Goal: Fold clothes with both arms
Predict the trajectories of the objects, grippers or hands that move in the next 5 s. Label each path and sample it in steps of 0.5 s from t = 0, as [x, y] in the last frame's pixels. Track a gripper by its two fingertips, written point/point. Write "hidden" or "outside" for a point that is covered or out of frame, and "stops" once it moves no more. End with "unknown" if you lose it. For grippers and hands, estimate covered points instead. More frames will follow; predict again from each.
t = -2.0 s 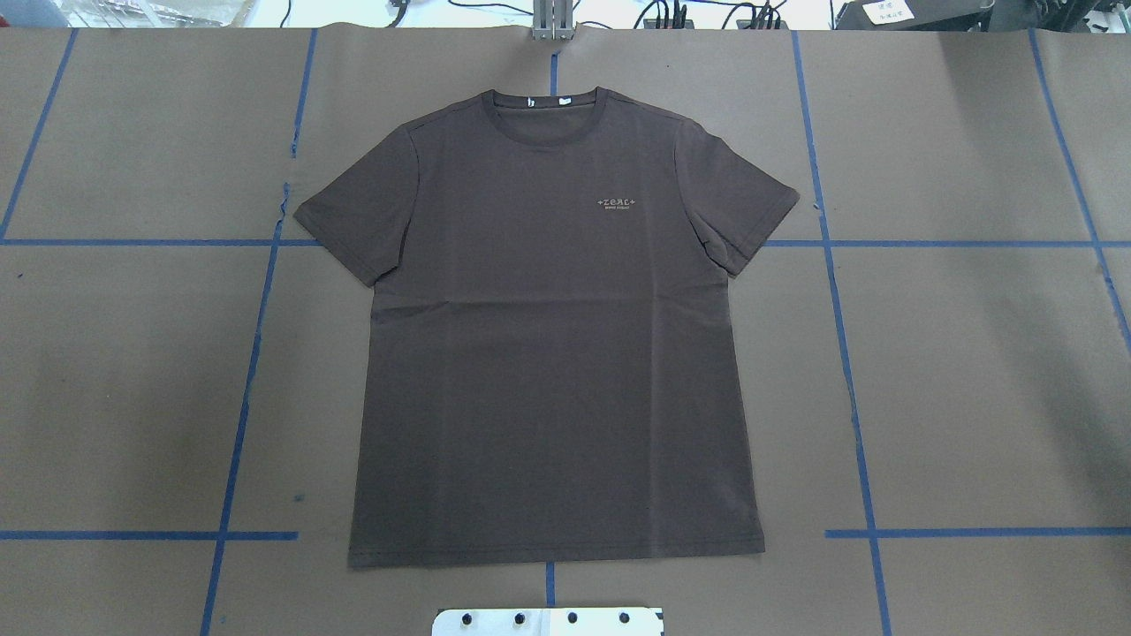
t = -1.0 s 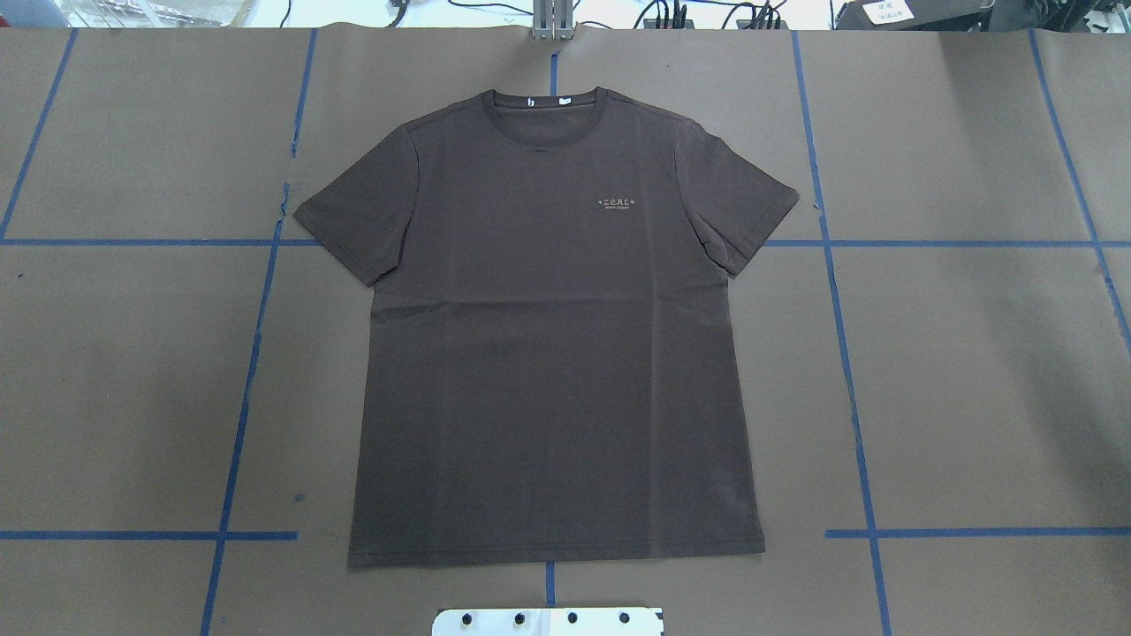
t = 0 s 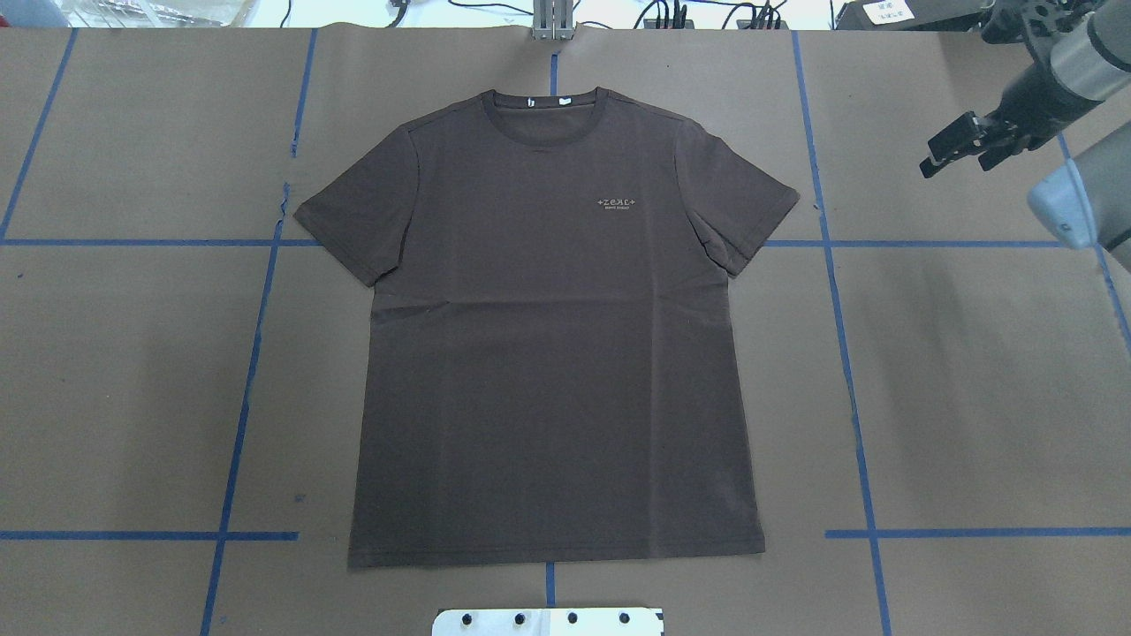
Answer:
robot's left gripper: outside outside outside outside outside outside outside outside outside outside [164, 192]/[226, 189]
robot's right gripper: [923, 171]/[978, 163] [831, 160]/[889, 155] [780, 170]/[835, 180] [770, 191]/[819, 203] [772, 194]/[813, 204] [784, 197]/[795, 200] [760, 178]/[761, 179] [676, 173]/[677, 173] [646, 175]/[655, 177] [618, 153]/[670, 168] [674, 146]/[732, 167]

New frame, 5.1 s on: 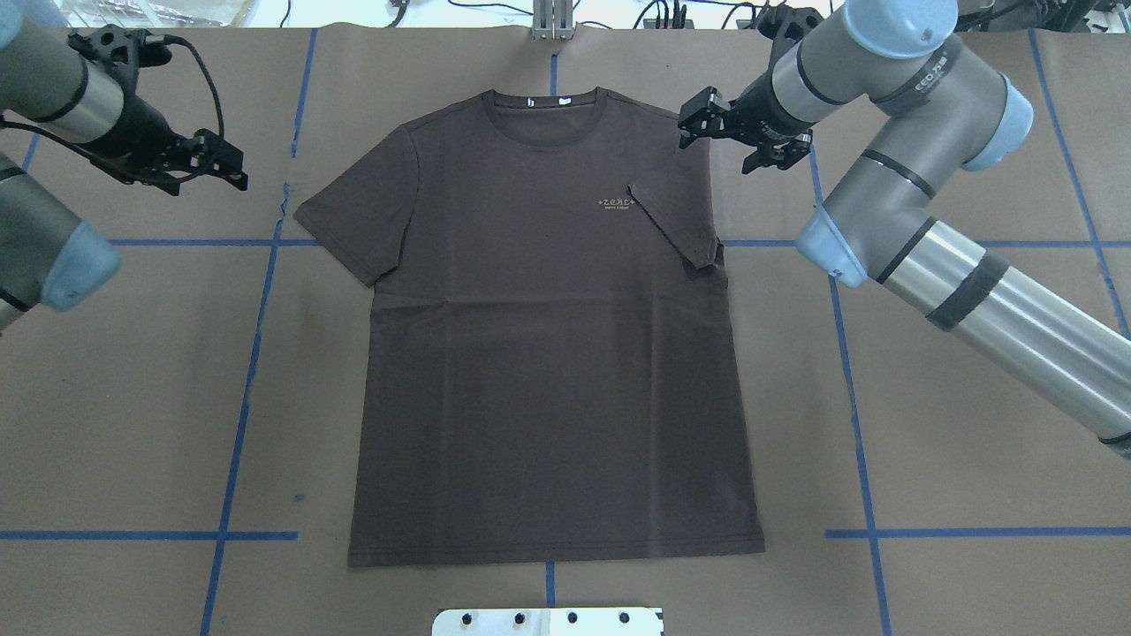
robot's left gripper: [179, 190]/[240, 187] [244, 186]/[297, 182] [280, 210]/[319, 207] [284, 215]/[321, 213] [290, 217]/[319, 215] [314, 212]/[315, 212] [364, 183]/[366, 183] [417, 171]/[419, 170] [429, 177]/[432, 176] [379, 200]/[430, 188] [336, 256]/[392, 243]
robot's right gripper: [682, 145]/[739, 167] [704, 144]/[762, 168] [708, 147]/[766, 170] [710, 147]/[767, 170] [712, 146]/[769, 169] [713, 145]/[771, 168] [714, 141]/[772, 164] [718, 143]/[776, 166] [719, 145]/[777, 168] [701, 159]/[759, 183] [662, 299]/[725, 328]

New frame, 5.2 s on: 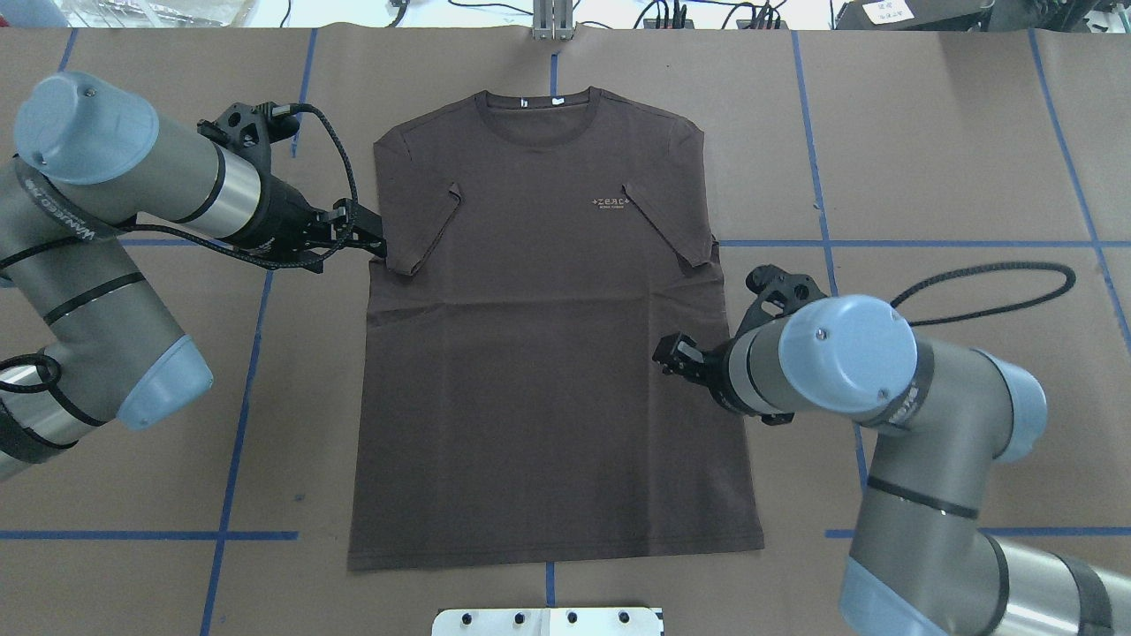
robot's left gripper: [326, 265]/[383, 251] [323, 267]/[384, 252] [327, 266]/[388, 248] [329, 267]/[392, 247] [342, 284]/[404, 263] [362, 365]/[426, 343] [332, 486]/[398, 464] [325, 546]/[389, 522] [325, 557]/[381, 535] [322, 559]/[374, 539] [325, 561]/[372, 543]
robot's right gripper: [672, 368]/[734, 402] [697, 483]/[753, 520] [723, 516]/[775, 553] [731, 524]/[772, 552] [750, 538]/[753, 540] [745, 542]/[747, 543] [745, 554]/[747, 555] stops

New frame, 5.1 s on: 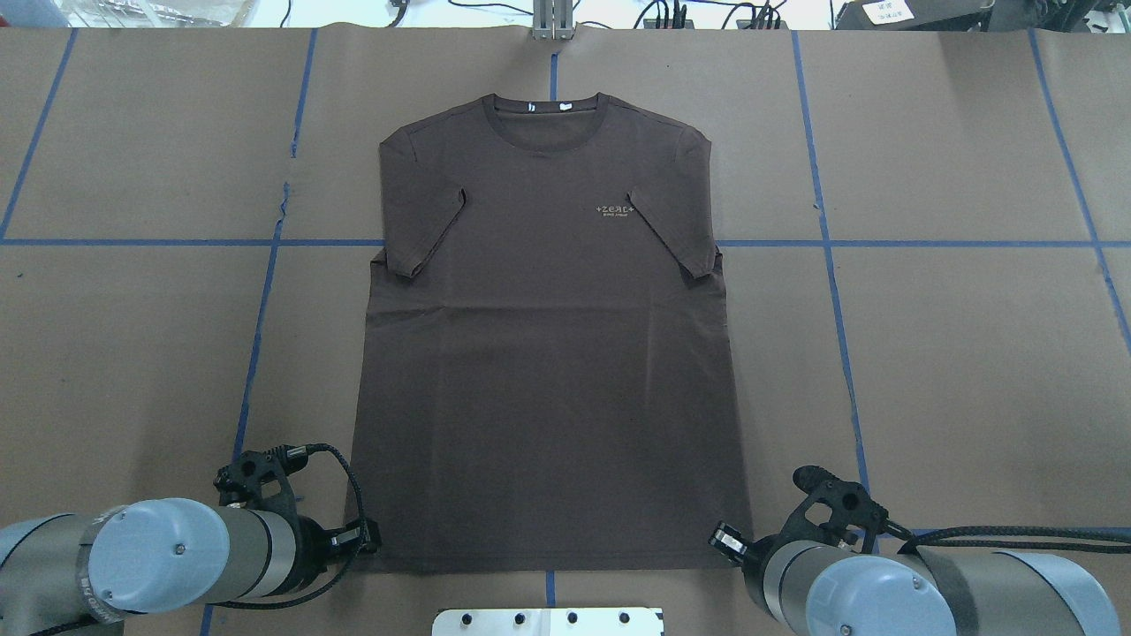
dark brown T-shirt: [550, 345] [550, 345] [552, 355] [556, 370] [555, 347] [554, 287] [552, 253] [549, 238] [546, 232] stops
robot's left gripper: [325, 561]/[372, 543] [342, 555]/[357, 549] [351, 556]/[352, 556] [346, 586]/[347, 586] [358, 492]/[359, 491] [361, 296]/[362, 296] [355, 178]/[355, 178] [371, 141]/[372, 140] [376, 132]/[377, 132] [374, 122]/[394, 114] [356, 121]/[386, 105]
robot's right gripper: [745, 555]/[747, 556] [745, 555]/[747, 556] [747, 562]/[748, 563] [773, 583]/[774, 585] [748, 487]/[750, 488] [728, 314]/[729, 315] [742, 197]/[744, 198] [722, 159]/[723, 160] [713, 149]/[716, 150] [686, 127]/[716, 142] [674, 162]/[714, 186]

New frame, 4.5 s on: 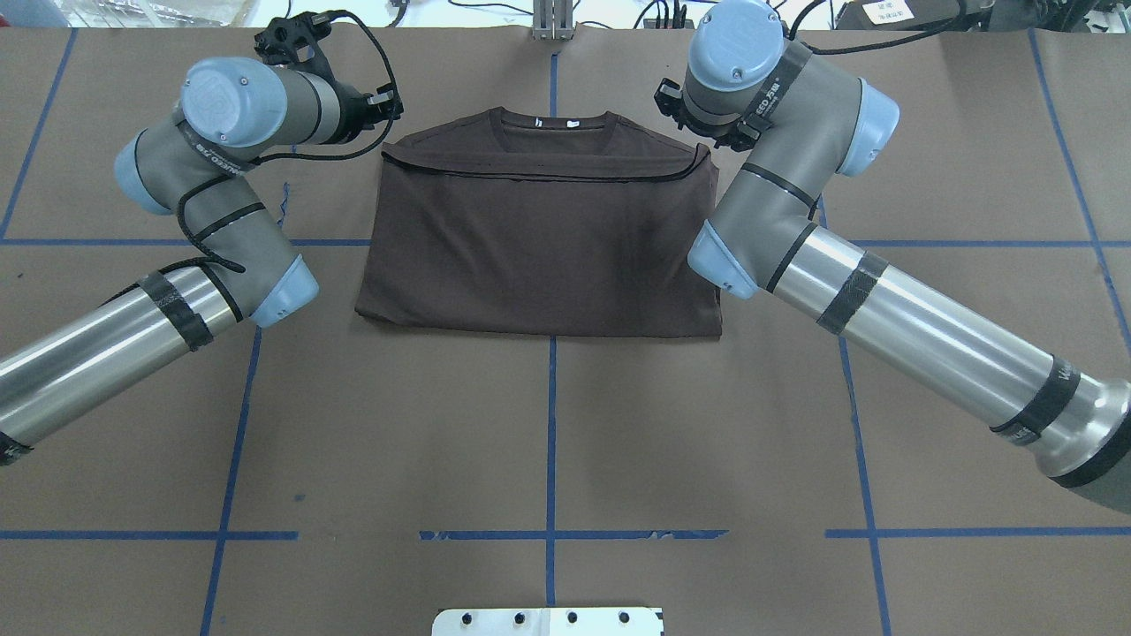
dark brown T-shirt: [544, 230] [544, 230] [544, 230] [544, 230] [544, 230] [543, 230] [542, 231] [555, 248] [636, 373] [675, 471] [684, 496]
robot's left gripper: [373, 122]/[394, 114] [355, 121]/[386, 105] [330, 142]/[359, 126] [326, 161]/[355, 146] [332, 160]/[361, 145] [334, 160]/[363, 145] [333, 162]/[362, 146] [336, 161]/[366, 145] [345, 174]/[388, 152] [354, 214]/[400, 186] [352, 268]/[396, 236]
robot's right gripper: [686, 127]/[716, 142] [674, 163]/[714, 186] [698, 247]/[741, 279] [687, 294]/[729, 328] [693, 300]/[732, 332] [695, 304]/[729, 332] [707, 317]/[712, 320] [713, 337]/[714, 338] [772, 525]/[773, 525] outside outside

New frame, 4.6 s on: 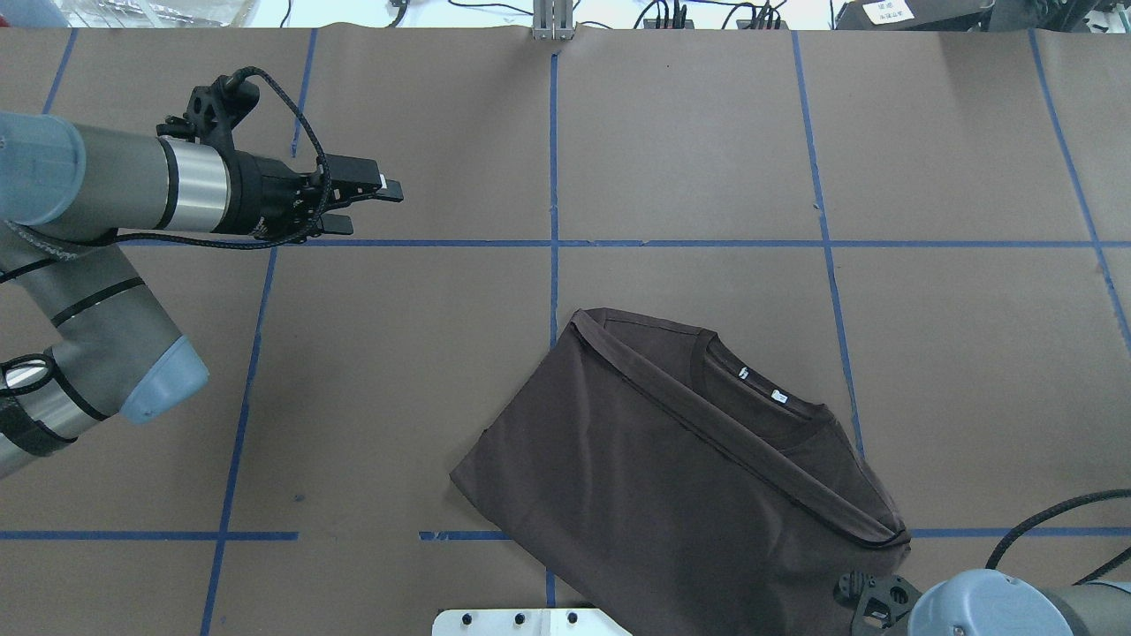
dark brown T-shirt: [684, 496] [684, 496] [684, 496] [684, 496] [684, 496] [684, 496] [664, 479] [618, 421] [582, 346] [575, 334] [574, 334]
robot's left gripper: [353, 224]/[399, 195] [368, 304]/[412, 269] [421, 415]/[470, 383] [429, 454]/[476, 428] [442, 472]/[484, 449] [455, 467]/[473, 457] [440, 429]/[442, 428] [442, 269]/[443, 268] [472, 152]/[475, 151] [441, 159]/[458, 148] [424, 180]/[443, 167]
robot's right gripper: outside [740, 561]/[811, 603] [718, 367]/[780, 422] [718, 340]/[778, 395] [708, 336]/[768, 390] [708, 336]/[767, 390] [705, 329]/[764, 384] [697, 308]/[754, 363] [669, 298]/[726, 352] [634, 339]/[692, 385] [615, 422]/[684, 435]

